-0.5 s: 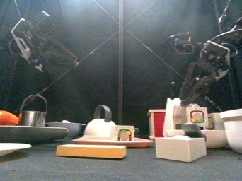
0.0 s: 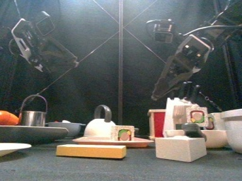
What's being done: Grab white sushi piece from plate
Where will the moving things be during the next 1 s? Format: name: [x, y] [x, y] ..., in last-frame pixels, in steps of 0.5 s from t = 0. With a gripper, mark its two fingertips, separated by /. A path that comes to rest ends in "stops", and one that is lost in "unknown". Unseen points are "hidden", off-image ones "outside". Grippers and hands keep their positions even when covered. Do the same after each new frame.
robot's right gripper: [153, 91]/[151, 95] [119, 111]/[123, 111] [118, 120]/[123, 119]

